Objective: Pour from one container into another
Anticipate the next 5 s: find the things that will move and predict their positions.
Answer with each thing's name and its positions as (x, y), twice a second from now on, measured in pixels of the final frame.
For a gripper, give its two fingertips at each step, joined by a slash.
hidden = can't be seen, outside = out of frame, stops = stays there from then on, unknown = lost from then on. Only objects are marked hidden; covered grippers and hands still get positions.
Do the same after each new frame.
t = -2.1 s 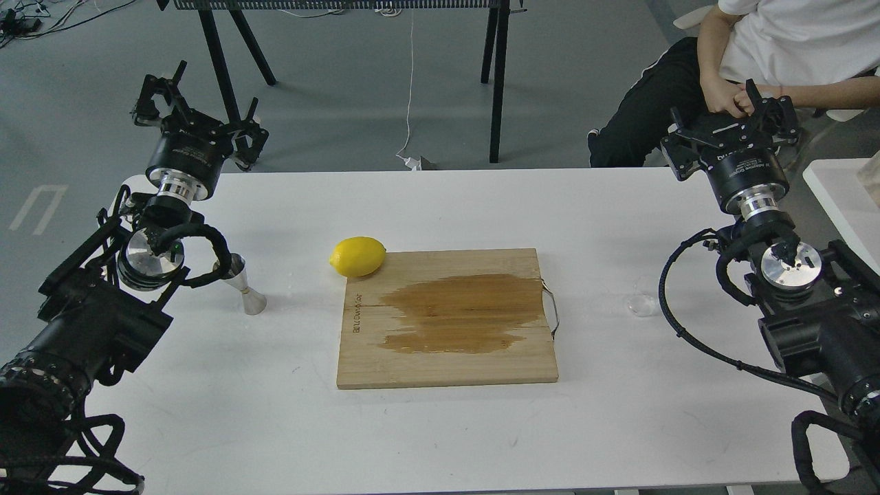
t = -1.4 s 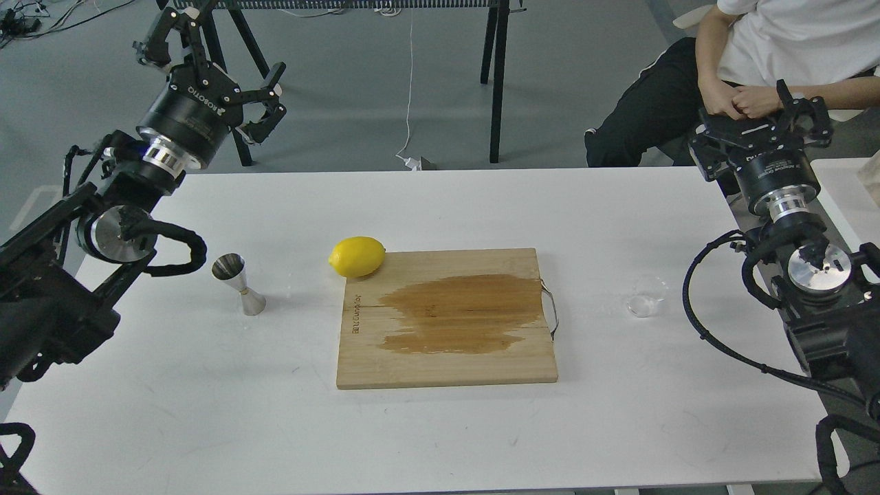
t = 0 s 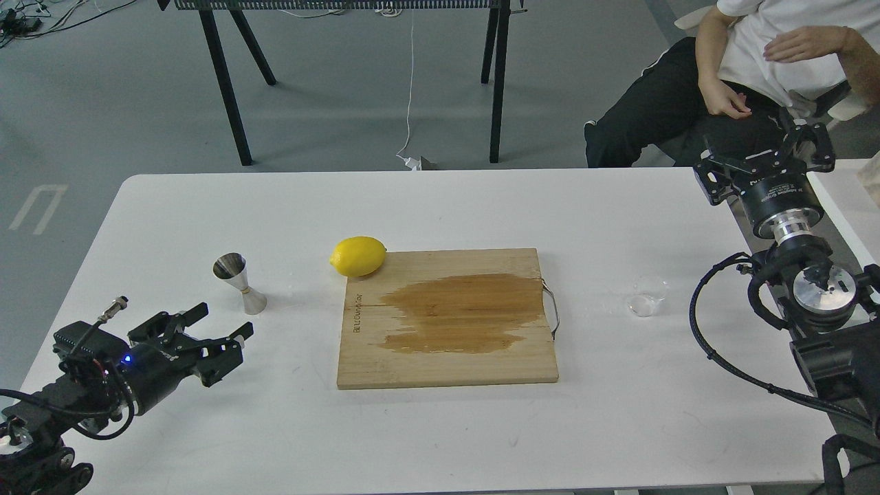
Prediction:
steel jigger: (239, 283) (239, 283) (254, 244) (273, 190) (409, 214) (455, 258) (443, 272) (442, 287) (450, 298) stops
robot's left gripper: (252, 330)/(211, 311) (263, 292)/(228, 282) (252, 286)/(248, 284) (289, 197)/(284, 195) (453, 217)/(450, 215) (460, 270)/(457, 268) (460, 283)/(452, 278) (472, 297)/(444, 278) (475, 317)/(442, 293) (430, 336)/(397, 311) (364, 277)/(322, 250)
robot's right gripper: (783, 110)/(712, 134) (781, 114)/(711, 138) (796, 112)/(724, 136) (812, 108)/(739, 133) (842, 115)/(766, 140) (843, 116)/(766, 141) (843, 116)/(766, 140) (843, 116)/(766, 140) (849, 115)/(772, 140) (855, 119)/(777, 144) (857, 168)/(782, 192)

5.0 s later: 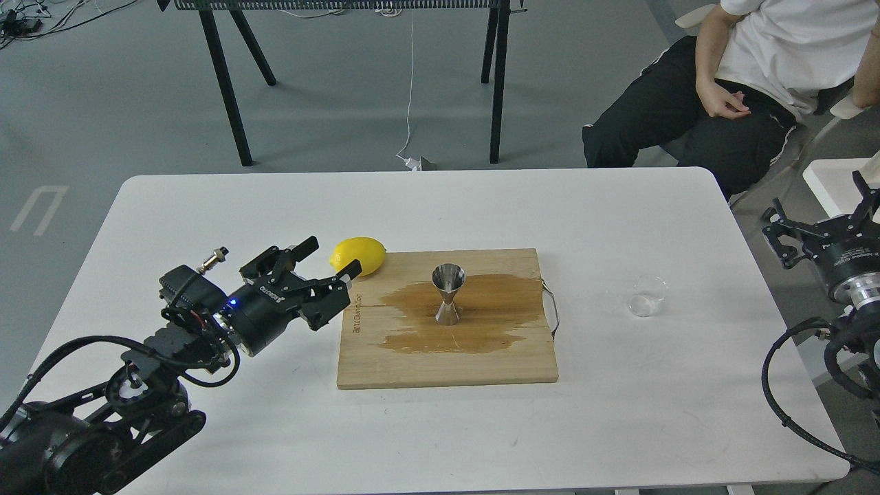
small clear glass cup: (646, 296) (646, 296) (646, 296) (646, 296) (646, 296) (646, 296) (647, 295) (649, 291) (624, 258) (530, 218) (463, 229)
robot's left gripper: (363, 275)/(321, 248) (247, 96)/(261, 145) (176, 57)/(240, 103) (165, 57)/(231, 102) (168, 64)/(232, 108) (167, 69)/(229, 114) (166, 68)/(228, 113) (163, 71)/(225, 115) (152, 67)/(216, 112) (148, 66)/(213, 111) (148, 74)/(211, 118)
robot's right gripper: (856, 171)/(782, 195) (816, 254)/(749, 268) (751, 291)/(692, 301) (713, 276)/(658, 287) (680, 301)/(630, 307) (663, 303)/(617, 307) (665, 296)/(622, 299) (654, 290)/(633, 292) (627, 246)/(607, 253) (522, 195)/(506, 212) (461, 207)/(453, 228)

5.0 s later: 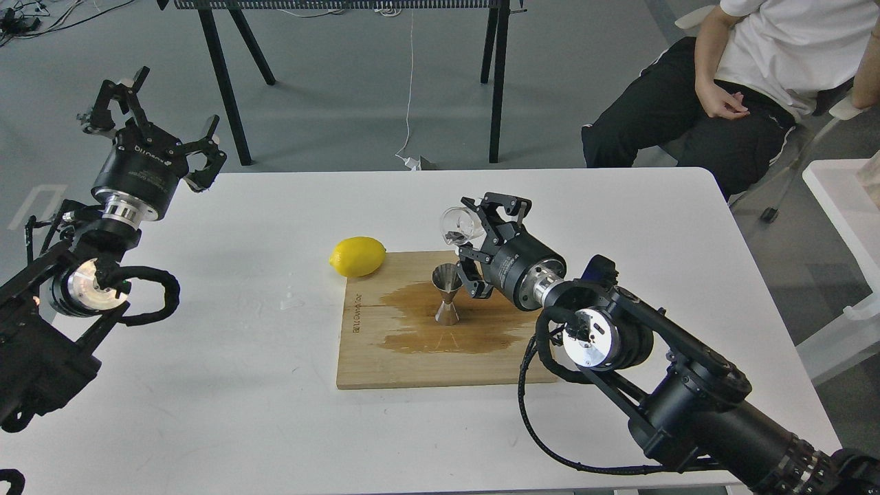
small clear glass cup: (462, 228) (468, 232) (474, 235) (465, 238) (459, 237) (450, 246) (450, 243) (449, 243) (451, 242) (470, 232) (532, 207)
robot's right gripper: (462, 205)/(454, 226) (465, 211)/(459, 232) (475, 208)/(472, 228) (465, 210)/(464, 230) (460, 208)/(460, 227) (448, 216)/(451, 234) (443, 224)/(450, 238) (430, 229)/(439, 241) (434, 229)/(446, 238) (458, 212)/(466, 225) (549, 177)/(538, 198)

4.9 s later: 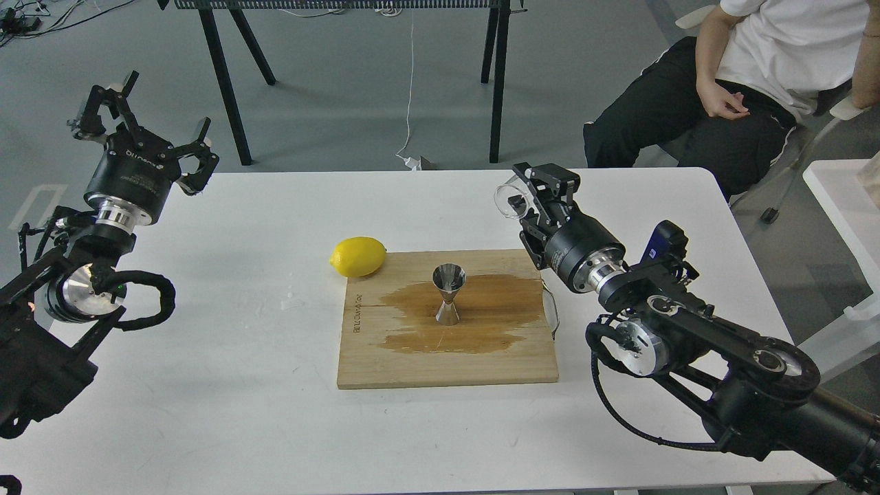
small clear glass cup: (517, 199) (584, 234) (655, 270) (664, 300) (655, 298) stops
robot's left gripper: (138, 77)/(203, 120) (137, 86)/(202, 128) (127, 83)/(196, 121) (116, 81)/(186, 119) (114, 83)/(185, 121) (111, 86)/(181, 124) stops
robot's right gripper: (530, 168)/(523, 190) (590, 217)/(574, 234) (655, 257)/(635, 265) (664, 293)/(644, 299) (655, 289)/(637, 294) (649, 288)/(626, 294) (654, 288)/(625, 295) (665, 288)/(622, 298) (658, 283)/(630, 290) (654, 286)/(634, 291) (666, 287)/(626, 296)

